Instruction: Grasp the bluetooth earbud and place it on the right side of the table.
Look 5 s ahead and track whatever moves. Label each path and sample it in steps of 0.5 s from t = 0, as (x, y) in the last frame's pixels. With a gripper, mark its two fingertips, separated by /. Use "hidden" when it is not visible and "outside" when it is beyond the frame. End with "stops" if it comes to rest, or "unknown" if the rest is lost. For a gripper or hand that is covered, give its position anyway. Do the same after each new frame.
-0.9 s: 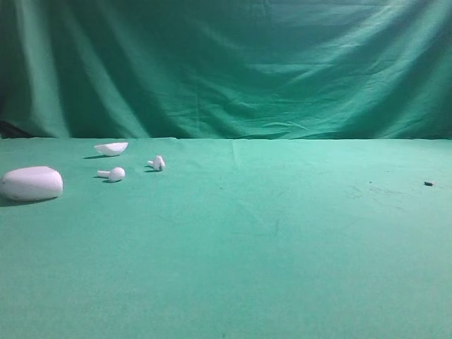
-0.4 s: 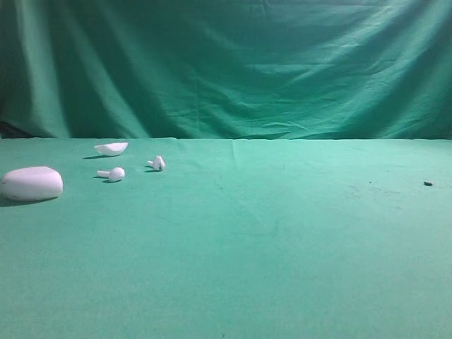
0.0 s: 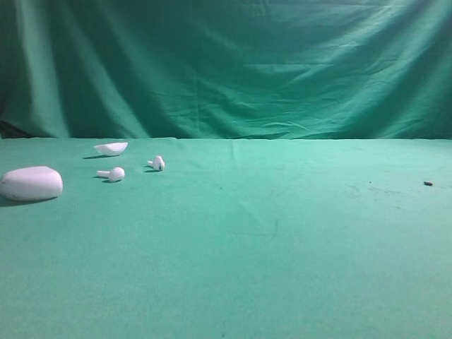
white bluetooth earbud: (157, 163) (157, 163) (157, 163) (157, 163) (157, 163) (157, 163) (157, 163) (157, 163) (163, 144) (186, 65) hidden
black robot gripper: outside outside outside outside (295, 10)/(311, 15) (177, 91)/(199, 91) (124, 145)/(176, 141) (131, 170)/(176, 165) (156, 149)/(170, 148) (179, 66)/(193, 67) outside

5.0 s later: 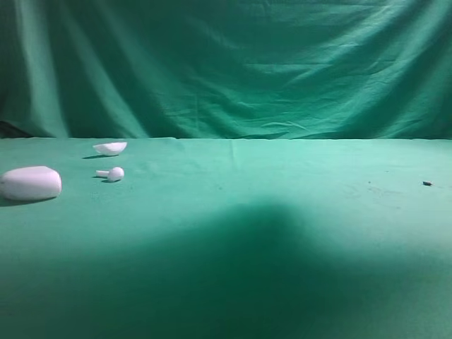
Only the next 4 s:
black robot gripper: outside (445, 143)/(451, 143) (438, 175)/(451, 174) (430, 130)/(451, 129) outside outside outside outside outside

